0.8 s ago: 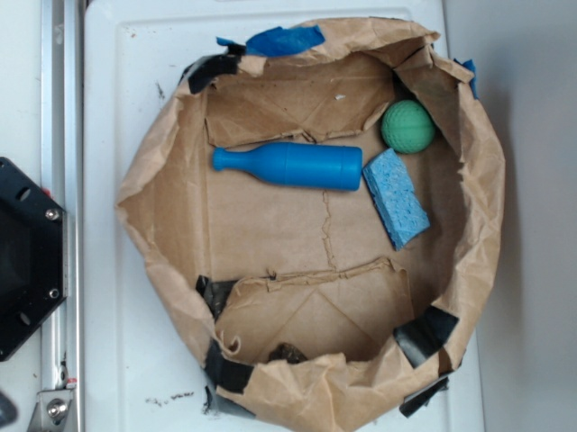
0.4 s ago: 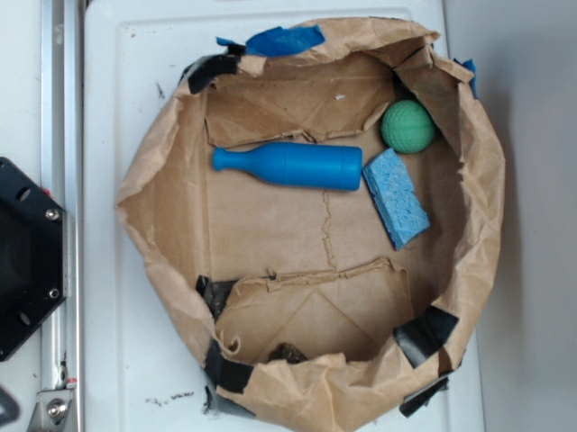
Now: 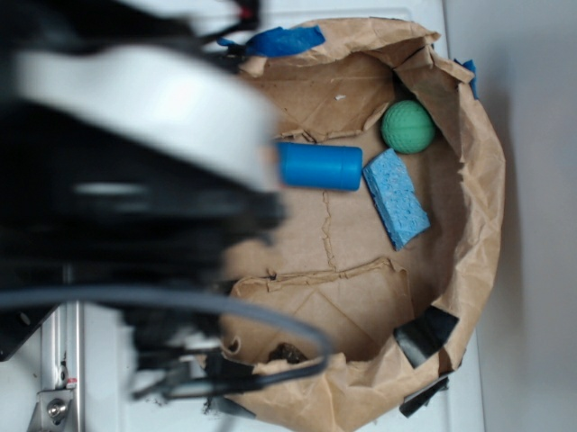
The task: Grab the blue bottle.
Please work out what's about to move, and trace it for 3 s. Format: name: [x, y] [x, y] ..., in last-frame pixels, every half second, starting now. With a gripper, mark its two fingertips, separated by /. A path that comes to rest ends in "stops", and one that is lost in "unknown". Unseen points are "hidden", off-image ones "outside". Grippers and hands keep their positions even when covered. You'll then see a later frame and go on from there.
blue plastic bottle: [288, 166] [288, 166] [288, 166] [288, 166] [285, 192] [282, 206] [268, 203]
black robot gripper: [162, 149]/[149, 274] [306, 122]/[290, 236] [312, 125]/[300, 225] [319, 127]/[309, 215] [316, 155]/[309, 227] [313, 179]/[309, 230] [300, 180]/[296, 228]

